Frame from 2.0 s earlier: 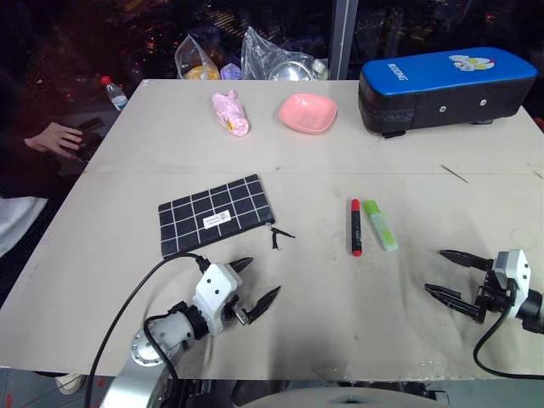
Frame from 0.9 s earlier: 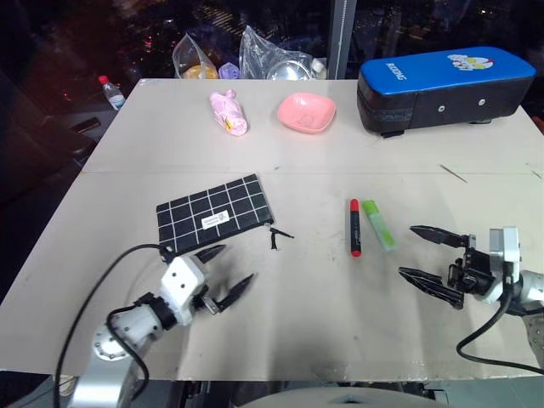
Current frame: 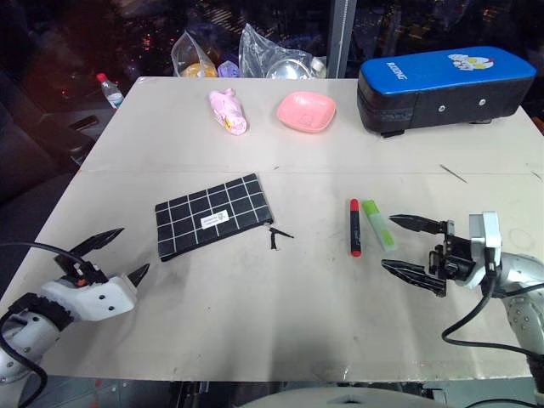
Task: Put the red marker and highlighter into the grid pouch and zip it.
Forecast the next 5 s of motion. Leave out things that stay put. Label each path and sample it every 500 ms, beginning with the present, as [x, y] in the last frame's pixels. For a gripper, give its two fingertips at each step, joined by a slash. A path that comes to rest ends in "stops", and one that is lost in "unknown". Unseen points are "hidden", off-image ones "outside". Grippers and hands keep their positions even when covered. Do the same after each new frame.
black grid pouch: [215, 217] [215, 217] [220, 216] [224, 216] [235, 211] [241, 208] [250, 208] [247, 204] [255, 191] [280, 178] [292, 181]
left gripper: [124, 229]/[150, 263] [147, 208]/[167, 243] [158, 212]/[176, 246] [166, 219]/[182, 252] [191, 211]/[203, 242] [224, 198]/[230, 228] [238, 199]/[242, 227] [243, 211]/[245, 221] [248, 202]/[249, 206] [266, 188]/[268, 190] [277, 191]/[280, 193]
right gripper: [389, 218]/[381, 262] [389, 218]/[380, 262] [390, 214]/[381, 258] [391, 210]/[383, 255] [393, 209]/[385, 254] [396, 211]/[386, 255] [396, 210]/[385, 254] [395, 210]/[384, 254] [382, 194]/[366, 234] [359, 165]/[335, 193] [344, 157]/[327, 169]

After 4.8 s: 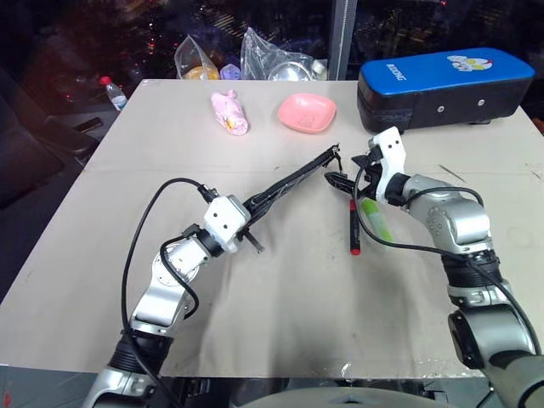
black grid pouch: [292, 181] [292, 180] [297, 178] [300, 181] [303, 183] [309, 186] [313, 187] [312, 189] [312, 191] [313, 193] [318, 192]
left gripper: [277, 190]/[280, 193] [277, 191]/[280, 194] [279, 188]/[281, 190] [282, 192]/[285, 195] [286, 195]/[288, 197] [285, 194]/[287, 196] [286, 193]/[289, 196] [285, 193]/[288, 196] [284, 194]/[287, 196] [285, 194]/[287, 196] [300, 195]/[302, 198]
right gripper: [351, 158]/[325, 175] [332, 156]/[330, 160] [324, 165]/[322, 168] [310, 179]/[308, 183] [296, 192]/[294, 196] [282, 207]/[281, 212] [299, 176]/[286, 212] [312, 177]/[303, 202] [325, 178]/[320, 192] [328, 183]/[327, 188] [304, 198]/[304, 204]

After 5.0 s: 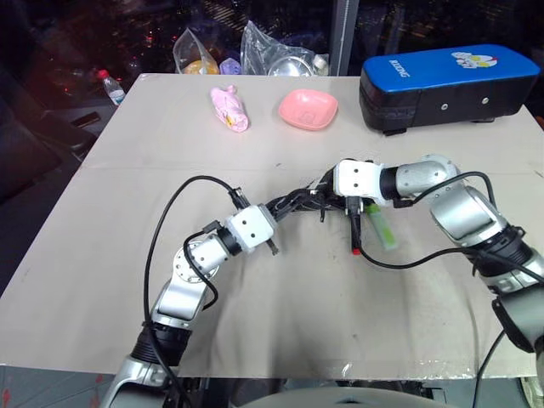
black grid pouch: [318, 192] [308, 187] [302, 183] [301, 182] [300, 183] [298, 183] [298, 183] [311, 184] [323, 185] stops
red and black marker: [356, 226] [356, 226] [356, 226] [343, 225] [336, 224] [336, 224] [343, 213] [363, 183] [367, 171] hidden hidden
left gripper: [300, 195]/[302, 198] [289, 191]/[291, 194] [281, 187]/[283, 190] [279, 185]/[281, 188] [279, 185]/[281, 188] [277, 186]/[280, 189] [277, 186]/[280, 189] [292, 189]/[294, 192] [305, 192]/[307, 195] stops
right gripper: [304, 198]/[304, 204] [341, 161]/[331, 194] [363, 192]/[342, 226] [358, 230]/[345, 243] [369, 202]/[366, 207] [355, 224]/[341, 241] [361, 219]/[358, 227] [385, 181]/[383, 190] [383, 161]/[385, 171] [360, 145]/[364, 175] [379, 143]/[370, 185]

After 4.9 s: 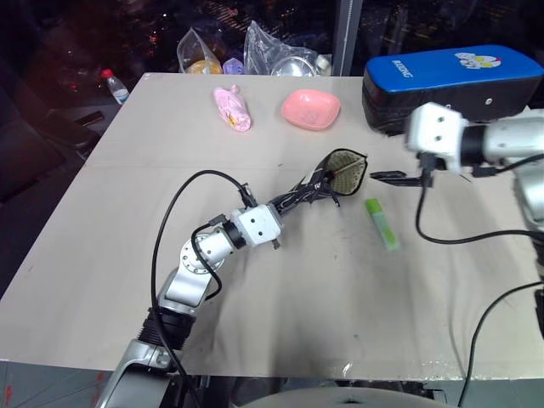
green highlighter: [381, 224] [380, 224] [400, 206] [392, 175] [350, 169] hidden hidden hidden hidden hidden hidden
right gripper: [377, 128]/[370, 175] [386, 202]/[369, 225] [416, 213]/[404, 225] [412, 172]/[409, 185] [355, 157]/[358, 174] [365, 135]/[356, 169] [362, 158]/[342, 193] [341, 185]/[329, 202] [337, 183]/[335, 187] [364, 165]/[362, 169] [390, 148]/[387, 153]

